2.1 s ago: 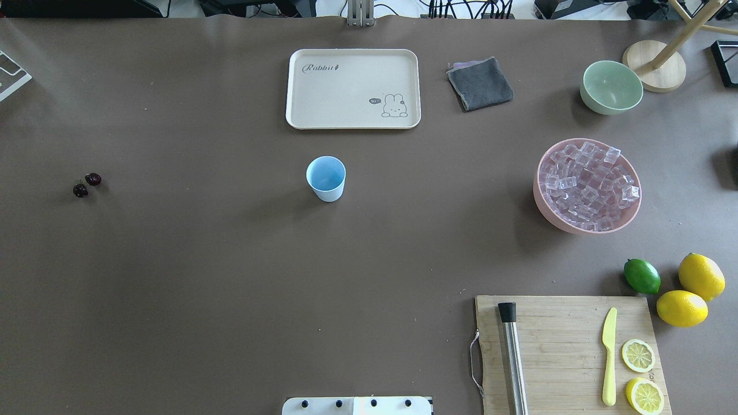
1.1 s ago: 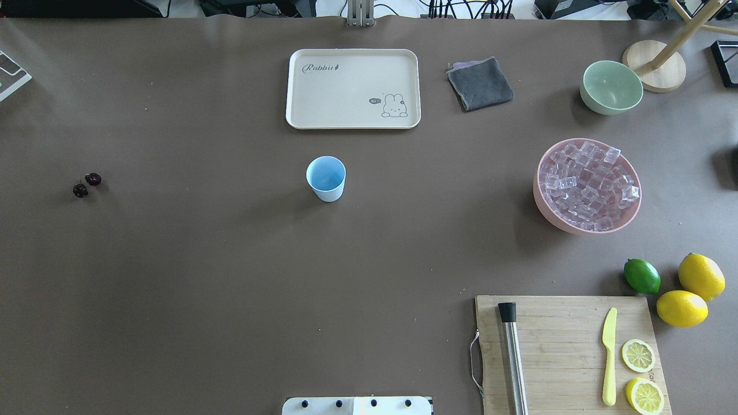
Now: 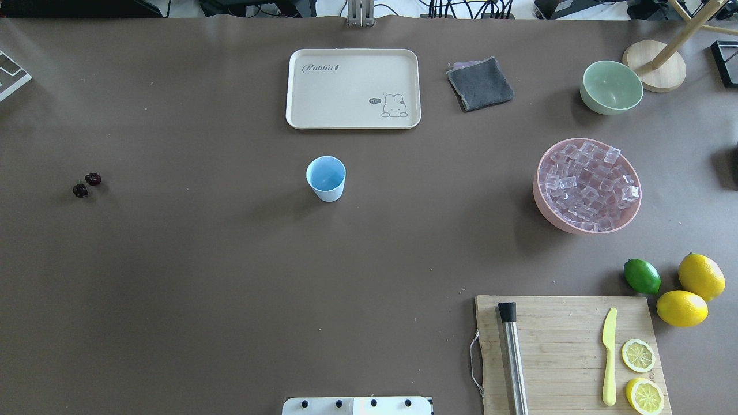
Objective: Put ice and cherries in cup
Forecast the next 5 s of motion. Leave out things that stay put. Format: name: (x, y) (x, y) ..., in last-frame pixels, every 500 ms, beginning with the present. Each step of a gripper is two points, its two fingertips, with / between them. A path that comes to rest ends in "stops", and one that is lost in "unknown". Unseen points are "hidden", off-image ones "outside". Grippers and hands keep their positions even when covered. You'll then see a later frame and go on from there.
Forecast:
robot's right gripper: outside outside (657, 82)/(706, 90) (611, 110)/(658, 120) (599, 134)/(643, 147) (594, 143)/(630, 157) (599, 147)/(625, 156) stops

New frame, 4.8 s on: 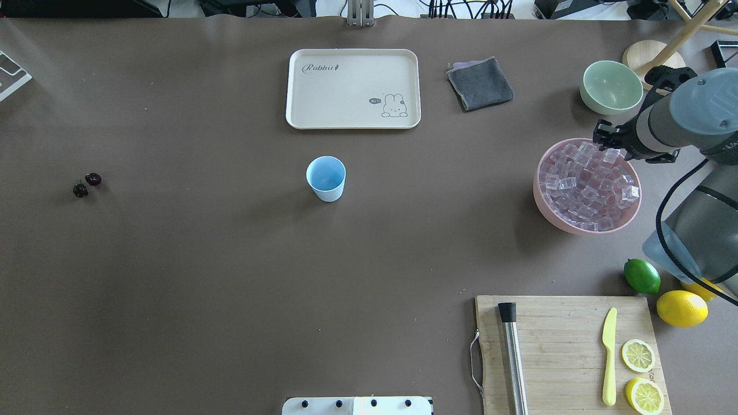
clear ice cube: (612, 154) (612, 154) (612, 154) (612, 155) (615, 149) (618, 129) (581, 98) (502, 88) (433, 116) (380, 141) (352, 157)
robot's right gripper: (602, 147)/(626, 156) (602, 148)/(625, 156) (605, 149)/(625, 156) (607, 151)/(622, 156) (612, 147)/(622, 152) (619, 124)/(630, 129) (577, 84)/(588, 90) (496, 81)/(507, 86) (423, 110)/(434, 114) (375, 135)/(386, 139) (350, 146)/(361, 149)

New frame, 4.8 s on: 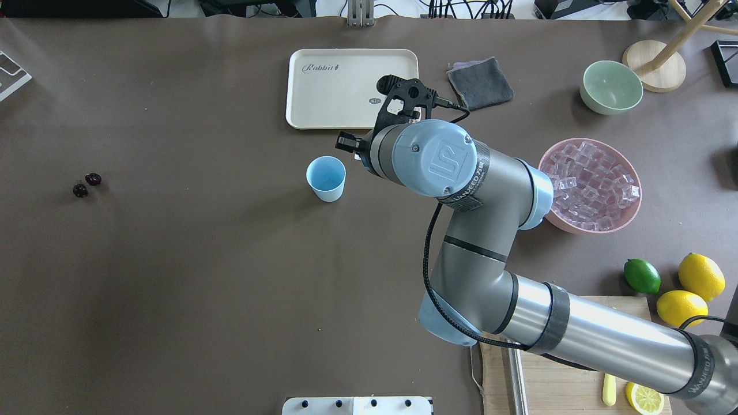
clear ice cube: (359, 156) (340, 161) hidden hidden hidden (326, 188) stops
robot's right gripper: (357, 147)/(368, 150) (338, 149)/(349, 151) (325, 154)/(335, 157) (321, 156)/(331, 158) (318, 154)/(355, 161) (359, 142)/(403, 149) (438, 109)/(483, 115) (532, 102)/(576, 110) (584, 111)/(632, 120) (570, 131)/(615, 142) (569, 146)/(607, 155)

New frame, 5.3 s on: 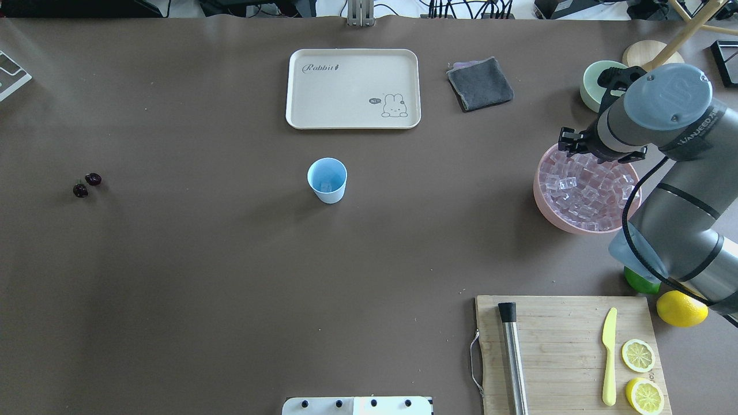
robot's right gripper: (569, 153)/(599, 159) (572, 155)/(603, 159) (573, 154)/(606, 156) (576, 152)/(610, 154) (579, 153)/(607, 155) (585, 151)/(596, 152) (587, 135)/(599, 136) (564, 107)/(575, 108) (506, 95)/(517, 97) (447, 113)/(459, 115) (389, 133)/(400, 136)

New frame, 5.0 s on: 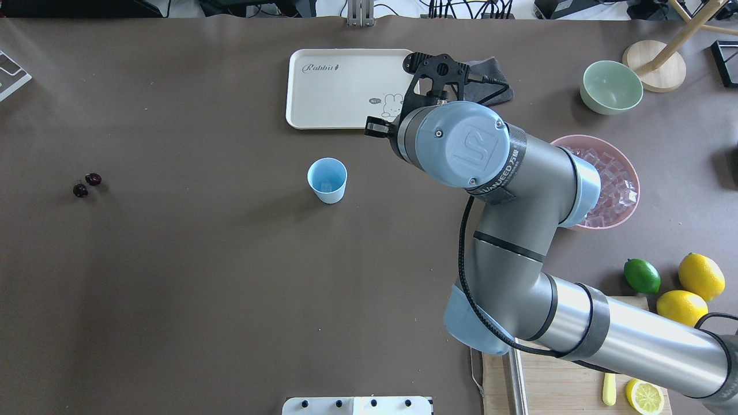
robot's right gripper: (391, 132)/(402, 134) (360, 149)/(372, 151) (344, 161)/(355, 163) (329, 168)/(340, 169) (326, 168)/(336, 169) (314, 164)/(335, 165) (316, 152)/(361, 157) (389, 124)/(435, 131) (466, 115)/(514, 118) (553, 126)/(602, 123) (598, 158)/(648, 157)

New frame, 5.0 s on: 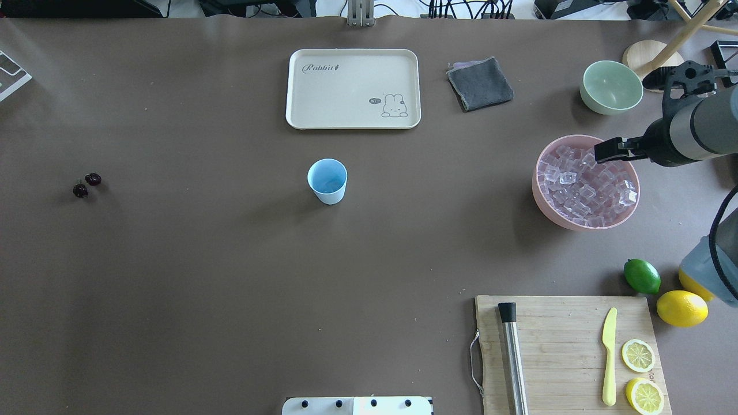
clear ice cube: (567, 179) (567, 179) (567, 179) (567, 179) (568, 180) (571, 182) (576, 184) (573, 179) (541, 146) (509, 112) (450, 114)
robot's right gripper: (597, 157)/(646, 156) (591, 161)/(632, 167) (578, 165)/(614, 173) (570, 175)/(604, 183) (564, 182)/(598, 192) (567, 186)/(601, 195) (570, 187)/(593, 193) (571, 182)/(583, 185) (572, 146)/(584, 150) (515, 97)/(528, 100) (440, 106)/(453, 108)

